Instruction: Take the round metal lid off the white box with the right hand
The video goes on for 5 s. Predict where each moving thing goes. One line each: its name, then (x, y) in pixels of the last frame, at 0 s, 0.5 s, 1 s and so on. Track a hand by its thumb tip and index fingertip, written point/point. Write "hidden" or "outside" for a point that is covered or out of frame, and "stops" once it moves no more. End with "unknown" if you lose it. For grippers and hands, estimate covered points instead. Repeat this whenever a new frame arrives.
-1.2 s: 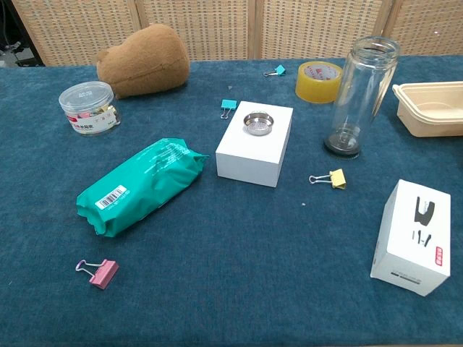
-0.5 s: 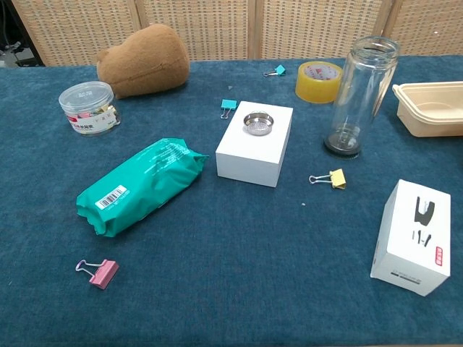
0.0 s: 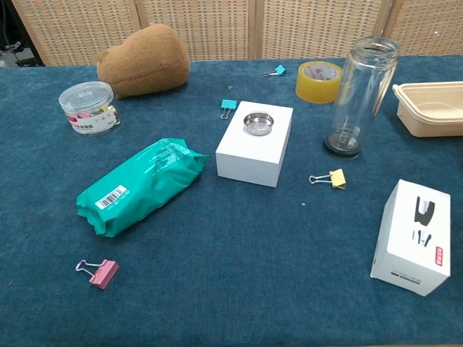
round metal lid: (258, 123) (258, 123) (258, 123) (258, 123) (258, 123) (260, 121) (258, 116) (252, 80) (309, 20) (355, 19) (371, 34)
right robot hand: outside (322, 77)/(293, 17) (269, 108)/(256, 75) (265, 115)/(257, 95) (265, 121)/(260, 105) (262, 115)/(261, 107) (258, 109)/(260, 105) (256, 70)/(255, 67) outside (373, 14)/(372, 12) (376, 20)/(375, 17)

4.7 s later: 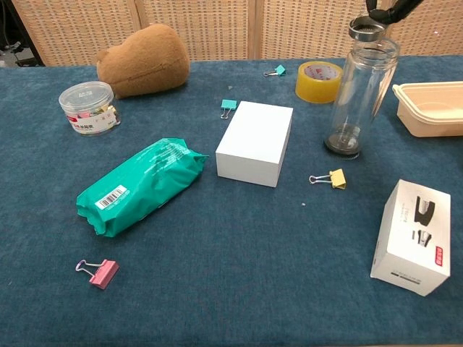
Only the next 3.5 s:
round metal lid: (367, 29) (373, 37) (378, 43) (377, 49) (375, 52) stops
right robot hand: (373, 14)/(372, 12) (378, 24)/(377, 21) (383, 32)/(382, 29) (384, 36)/(384, 34) (393, 25)/(381, 37) outside outside outside

